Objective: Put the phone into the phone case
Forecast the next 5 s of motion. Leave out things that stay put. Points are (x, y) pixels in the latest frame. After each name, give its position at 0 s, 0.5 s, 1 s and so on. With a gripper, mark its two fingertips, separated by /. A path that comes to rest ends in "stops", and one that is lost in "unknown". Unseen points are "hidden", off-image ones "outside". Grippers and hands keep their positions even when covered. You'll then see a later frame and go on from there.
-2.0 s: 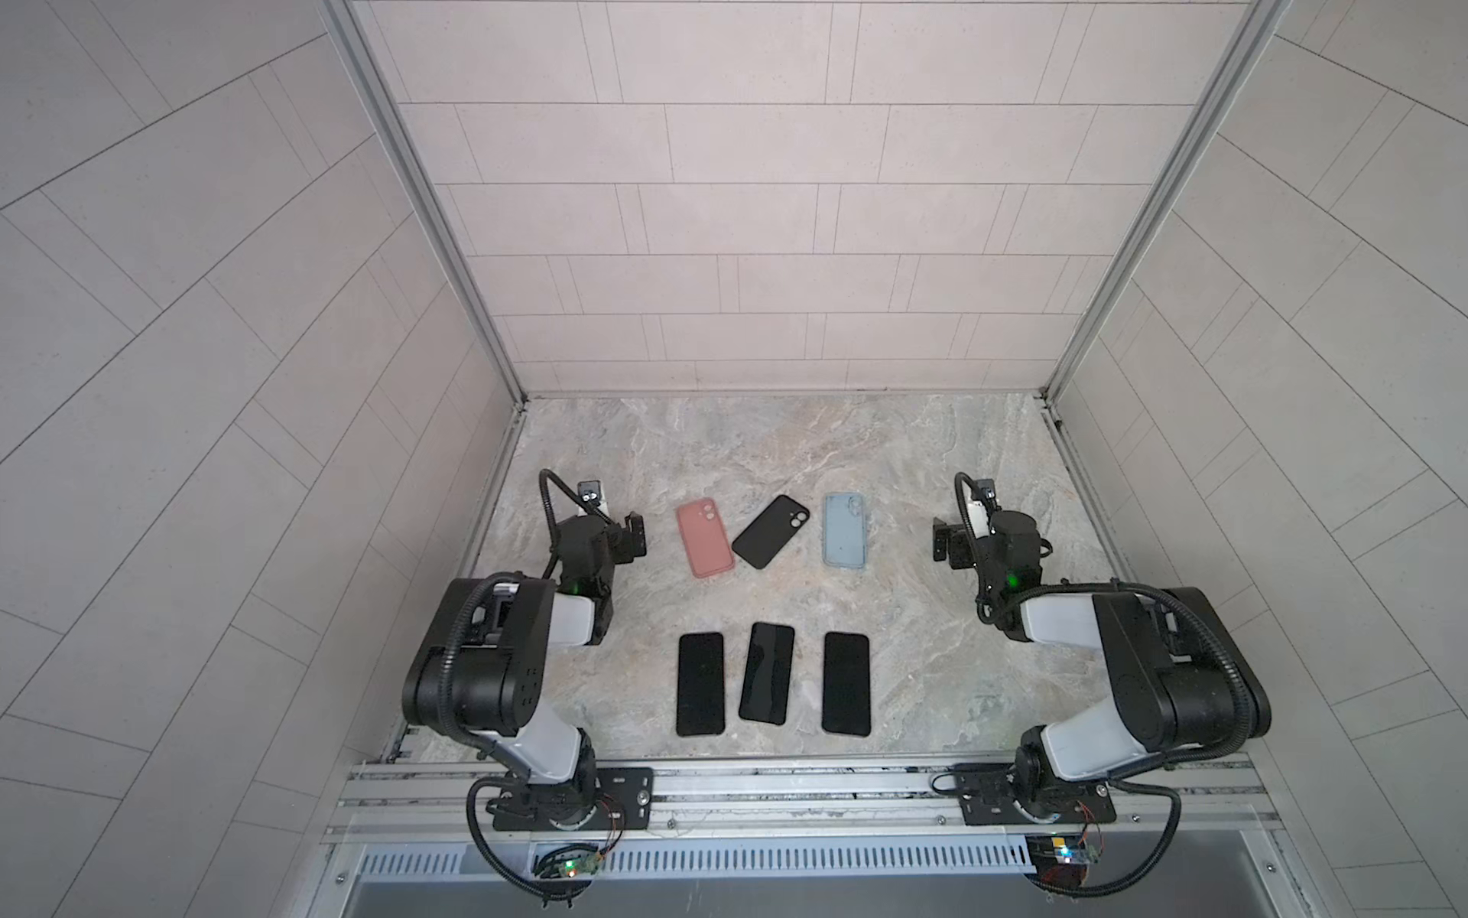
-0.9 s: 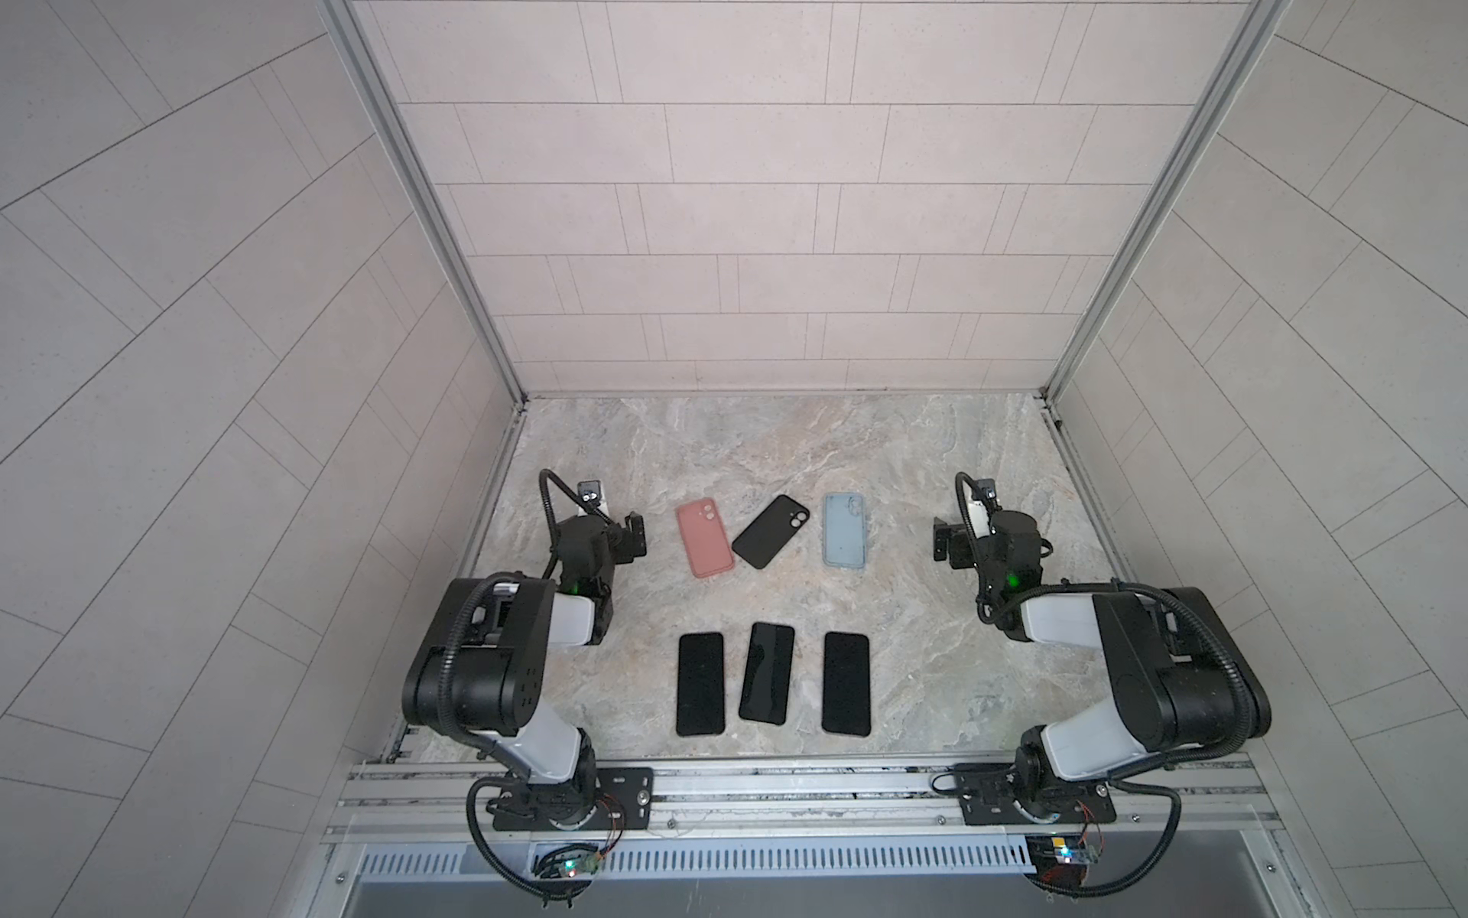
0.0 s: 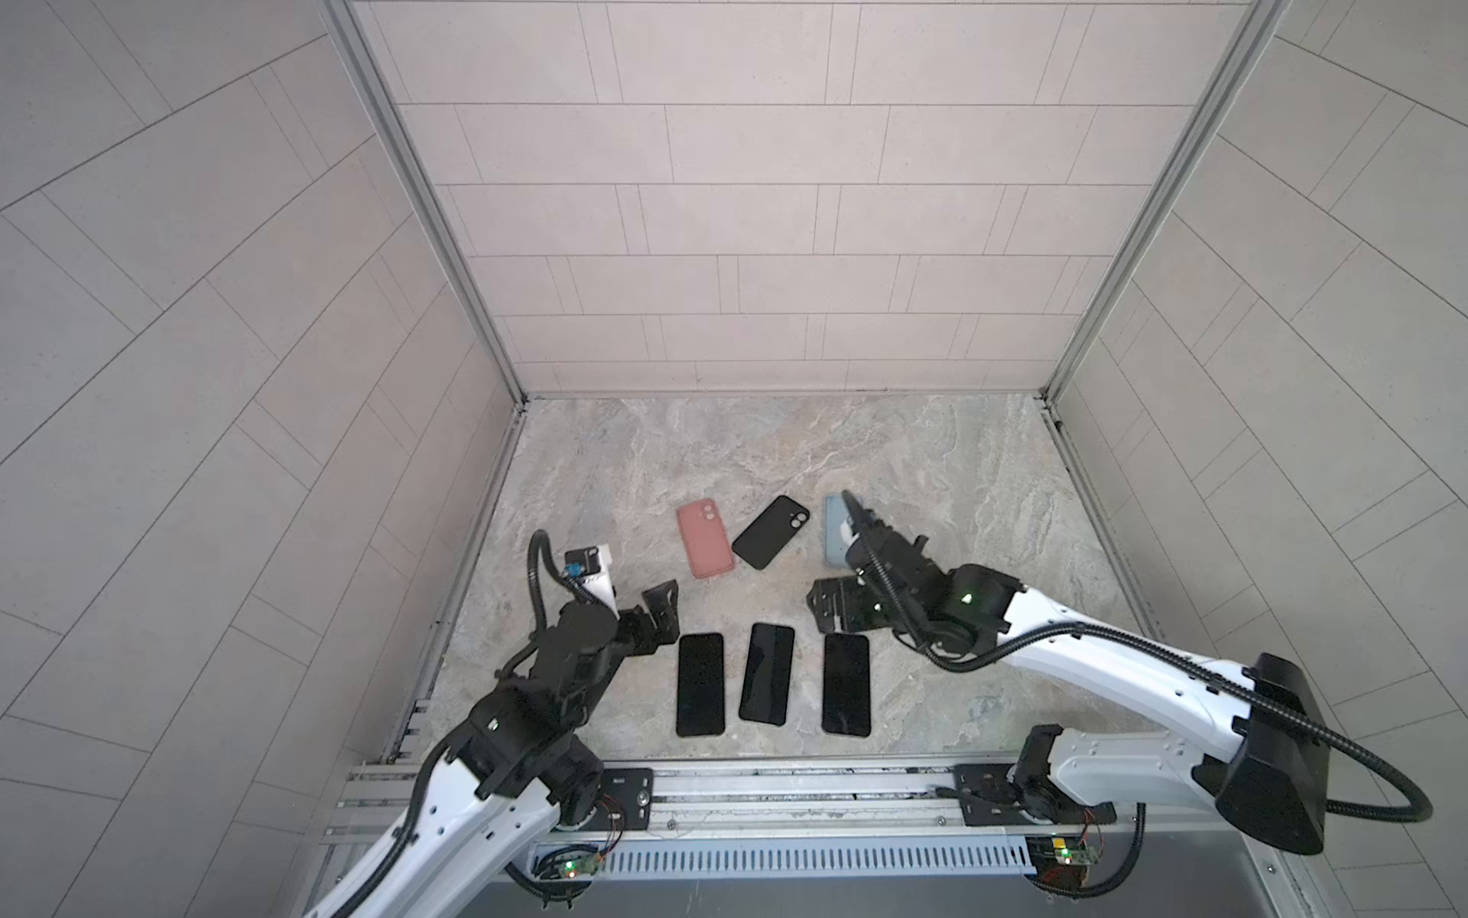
black phone: (766, 672) (766, 672) (766, 672) (766, 672) (766, 672) (766, 672) (778, 664) (816, 637) (846, 615) stops
black phone: (846, 682) (846, 682) (846, 682) (869, 661) (892, 640) (908, 624) (908, 624) (908, 624) (908, 624) hidden hidden
left gripper: (606, 574)/(674, 583) (580, 615)/(640, 594) (580, 620)/(640, 597) (579, 620)/(638, 596) (577, 621)/(637, 595) (576, 622)/(635, 594) (572, 625)/(629, 598) (569, 627)/(626, 599) stops
right gripper: (812, 599)/(881, 601) (801, 698)/(874, 695) (810, 693)/(885, 693) (815, 673)/(889, 671) (820, 653)/(892, 649) (784, 656)/(860, 654) (746, 665)/(816, 662) (778, 638)/(844, 633) (760, 641)/(835, 629) (677, 688)/(757, 675) (666, 700)/(745, 688)

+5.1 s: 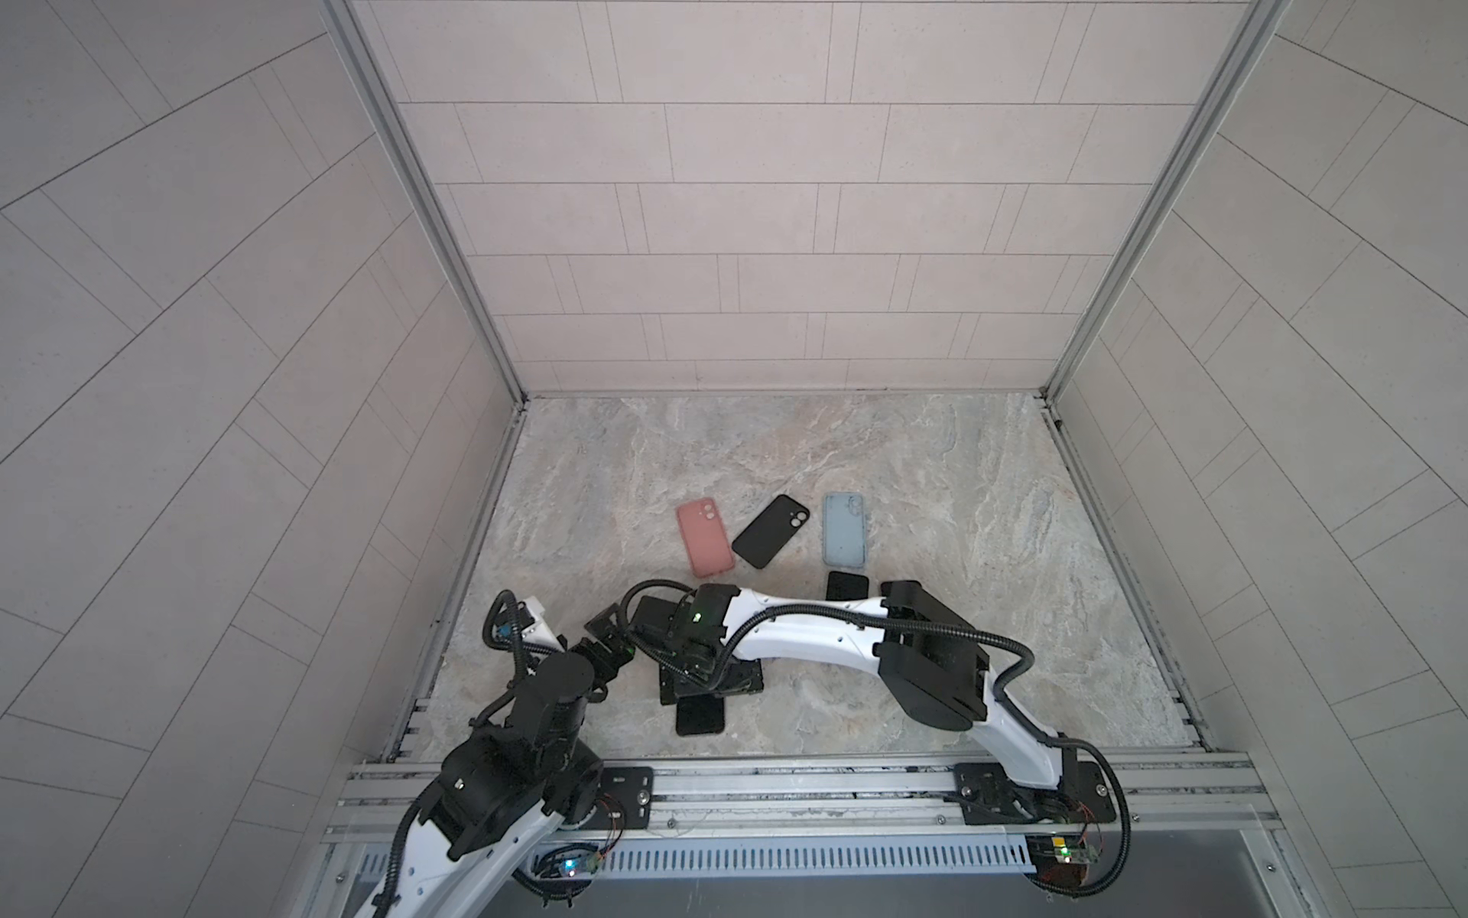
black phone: (700, 684) (700, 684) (713, 681) (772, 671) (779, 668) (761, 650) stops
left gripper: (560, 636)/(615, 604) (540, 660)/(592, 613) (537, 663)/(585, 615) (537, 663)/(585, 615) (537, 661)/(588, 613) (539, 660)/(590, 612) (541, 657)/(591, 609) (567, 631)/(623, 604) (599, 598)/(662, 598) (642, 571)/(702, 588) (620, 589)/(681, 589)
right gripper: (667, 700)/(745, 688) (670, 700)/(748, 689) (677, 694)/(753, 682) (734, 661)/(804, 649) (741, 671)/(812, 661) (734, 665)/(793, 638) (747, 664)/(790, 627) (752, 658)/(793, 620) (754, 651)/(797, 614) (768, 677)/(805, 636) (767, 671)/(802, 632)

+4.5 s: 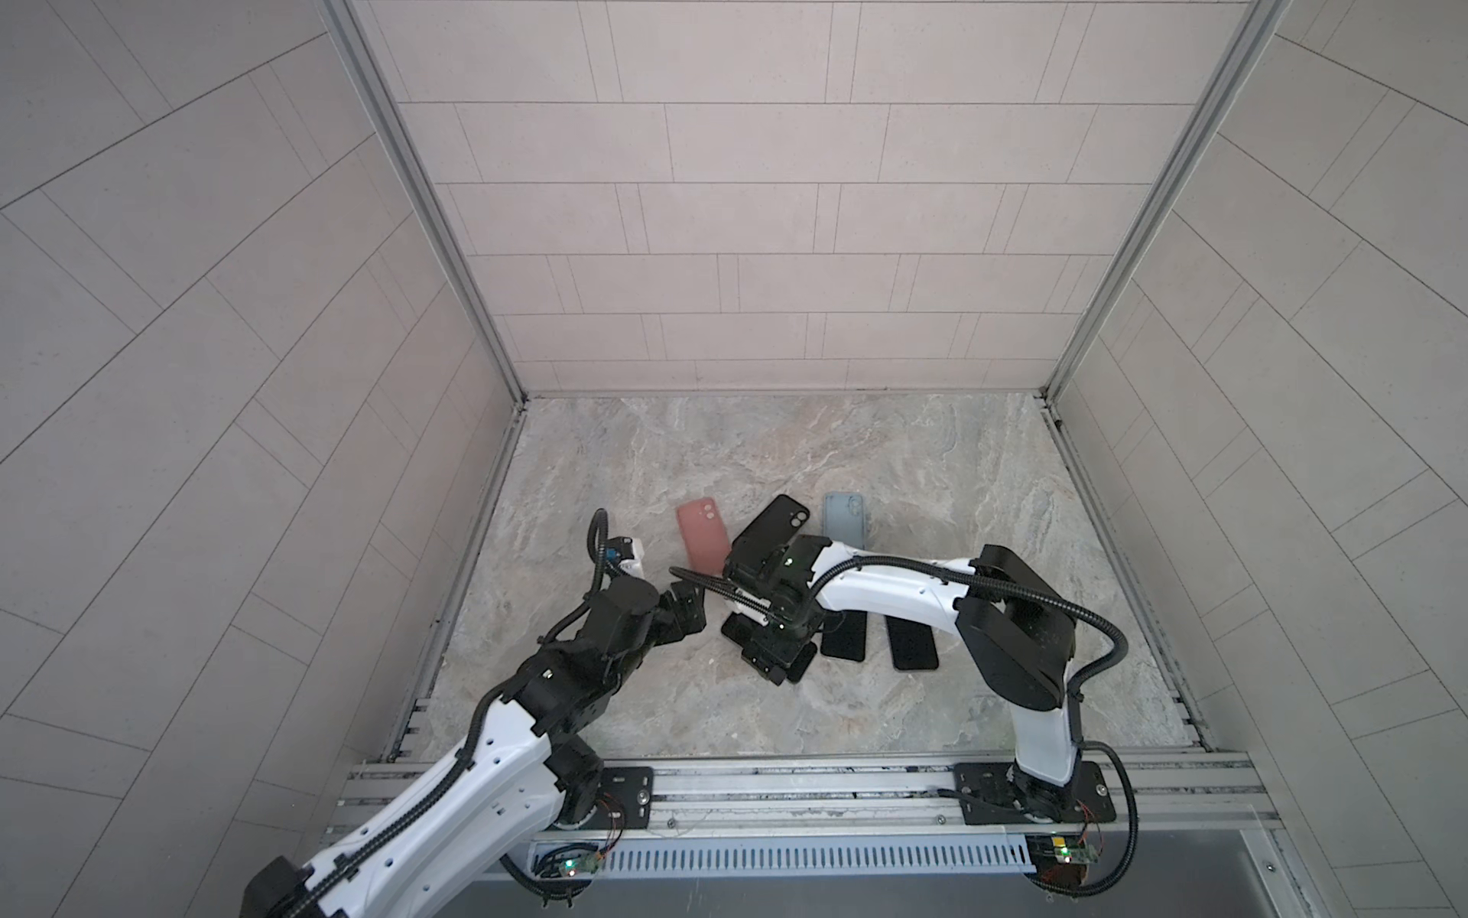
black phone: (768, 643) (769, 643) (770, 643) (783, 639) (789, 627) (795, 614) (798, 603) (797, 598) (777, 574) (758, 526) (768, 507)
left gripper: (642, 571)/(702, 588) (620, 589)/(681, 589) (598, 607)/(659, 591) (620, 620)/(674, 594) (666, 587)/(704, 582) (711, 554)/(734, 571) (747, 535)/(758, 564) (761, 541)/(766, 561) (740, 542)/(743, 554) (713, 521)/(718, 531) (725, 502)/(729, 511)
right gripper: (768, 677)/(805, 636) (767, 671)/(802, 632) (767, 665)/(798, 629) (778, 660)/(808, 624) (781, 646)/(813, 613) (785, 633)/(818, 603) (787, 621)/(821, 594) (783, 611)/(825, 582) (809, 566)/(852, 564) (833, 508)/(854, 543) (813, 490)/(820, 524)

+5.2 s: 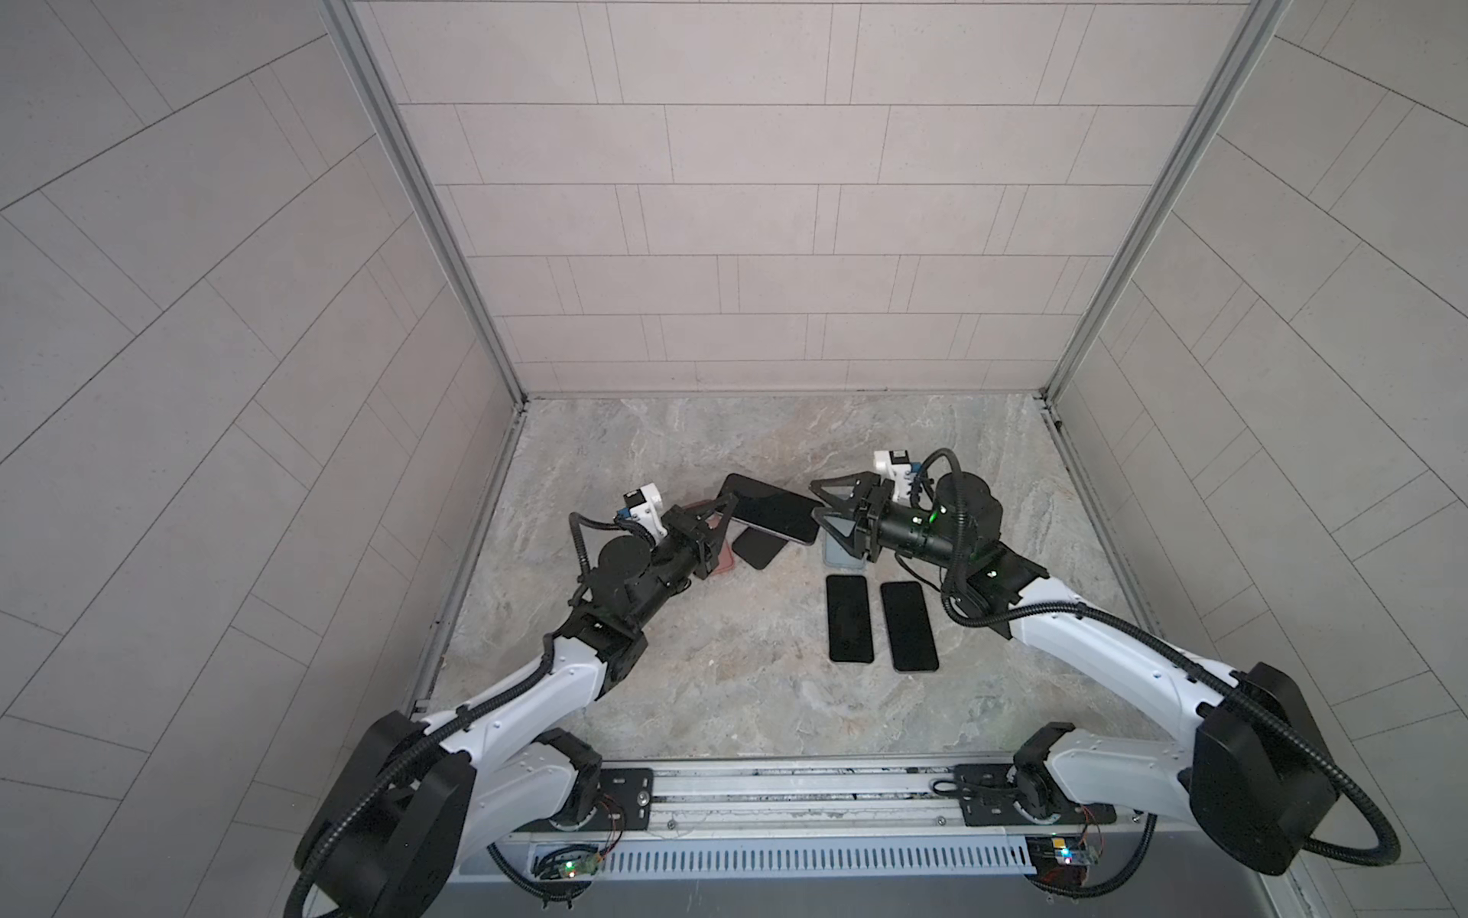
black phone: (771, 507) (771, 506) (771, 501) (795, 494) (853, 493) (862, 526) stops
pink phone case: (704, 537) (704, 537) (704, 537) (704, 537) (704, 537) (704, 537) (707, 535) (716, 530) (726, 525) (733, 518) (725, 509)
left gripper: (729, 498)/(734, 507) (731, 495)/(736, 504) (732, 491)/(736, 500) (739, 476)/(728, 512) (670, 523)/(716, 514) (649, 571)/(697, 565) (645, 546)/(695, 542) (663, 533)/(710, 532) (681, 520)/(725, 522) (695, 507)/(736, 511) (695, 498)/(735, 503)
right gripper: (810, 484)/(814, 516) (805, 501)/(808, 516) (801, 502)/(804, 511) (825, 494)/(828, 503) (888, 489)/(890, 498) (890, 521)/(892, 530) stops

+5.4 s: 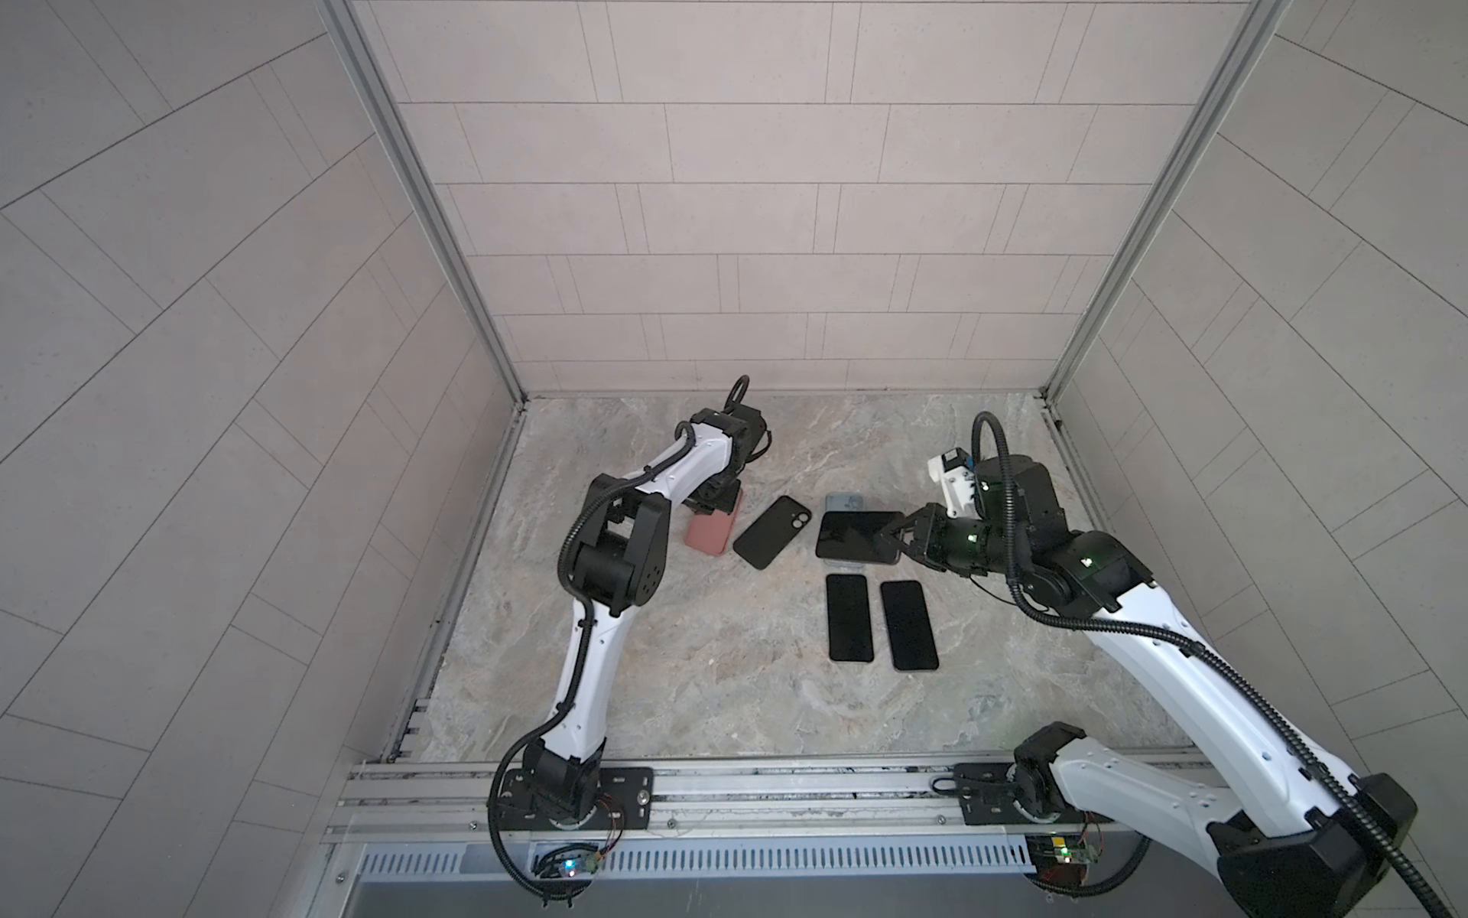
black phone: (860, 537) (860, 538) (863, 539) (866, 549) (868, 565) (836, 613) (818, 637) (823, 631) (823, 629) (813, 621) (799, 608)
pink phone case: (716, 519) (740, 543) (729, 565) (728, 606) (745, 633) (746, 637) (747, 628) (752, 616) stops
left gripper: (695, 507)/(729, 514) (703, 539)/(744, 543) (687, 582)/(729, 561) (691, 641)/(725, 605) (705, 670)/(733, 628) (684, 624)/(722, 601) (678, 598)/(717, 587) (692, 607)/(723, 594) (697, 610)/(725, 597) (701, 610)/(728, 599) (711, 613)/(727, 599)
right gripper: (883, 532)/(885, 542) (883, 532)/(885, 542) (889, 534)/(891, 543) (894, 543)/(896, 552) (896, 558)/(898, 567) (864, 609)/(866, 618) (846, 637)/(848, 646) (853, 634)/(853, 644) (851, 629)/(851, 638) (838, 613)/(839, 622) (822, 595)/(824, 605)

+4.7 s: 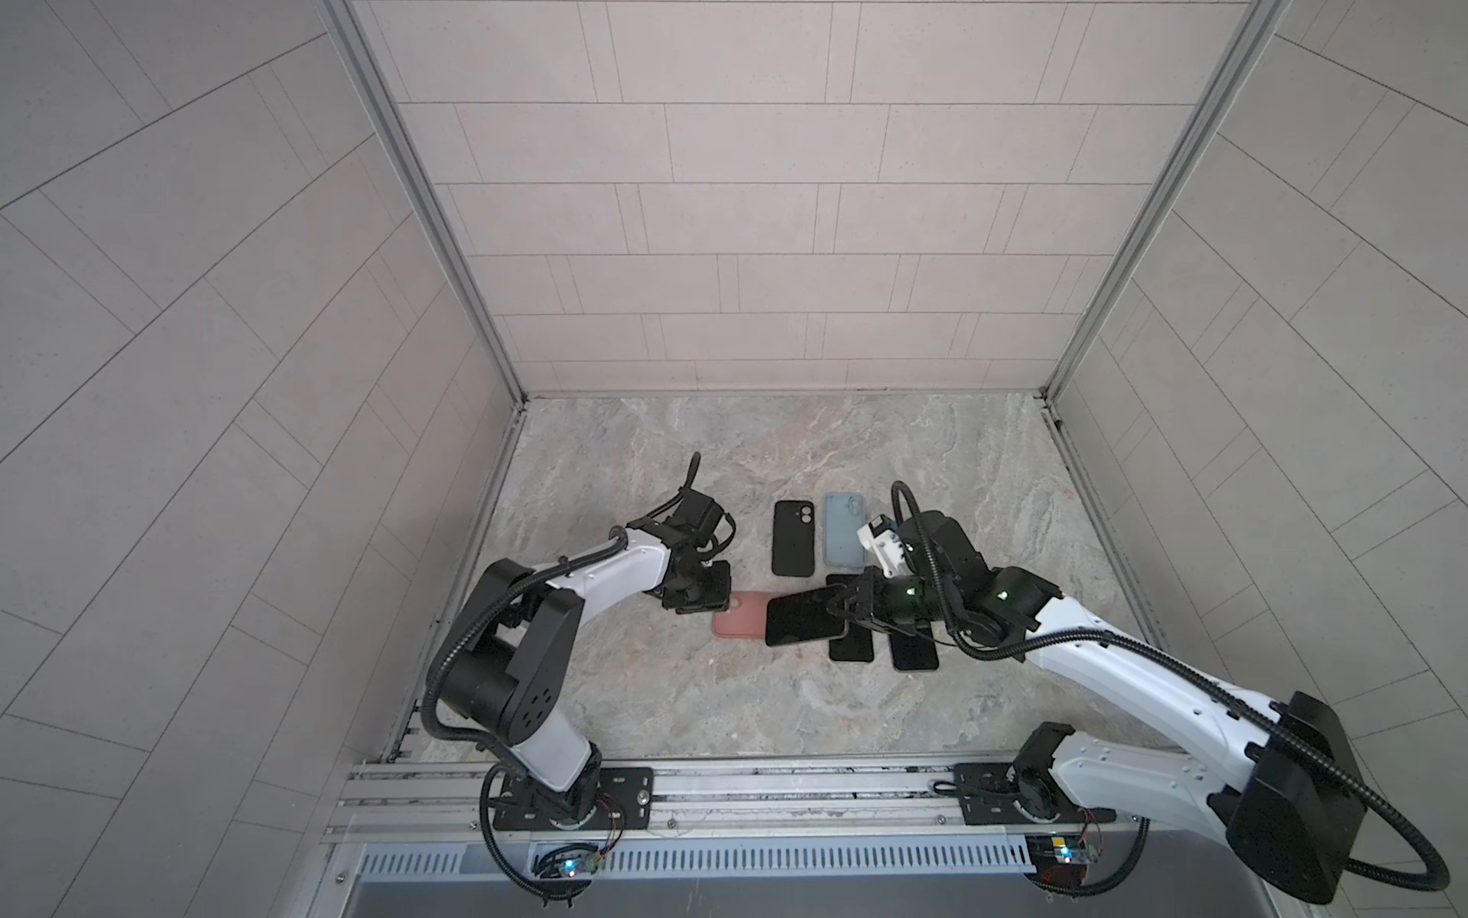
black phone: (807, 615) (794, 604) (780, 602) (770, 601) (763, 599) (756, 599) (750, 602) (742, 613) stops
left gripper: (704, 610)/(729, 601) (716, 615)/(725, 597) (719, 610)/(728, 595) (720, 608)/(729, 594) (718, 608)/(729, 593) (716, 606)/(726, 592) (714, 609)/(723, 594) (705, 615)/(716, 597) (689, 619)/(699, 602) (697, 607)/(706, 589) (688, 610)/(695, 585)
right gripper: (830, 604)/(833, 613) (817, 590)/(819, 599) (803, 587)/(806, 596) (795, 585)/(797, 594) (792, 585)/(794, 594) (786, 585)/(788, 594) (780, 588)/(782, 597) (765, 602)/(769, 611) (762, 602)/(782, 613) (777, 601)/(778, 623) (789, 597)/(782, 629)

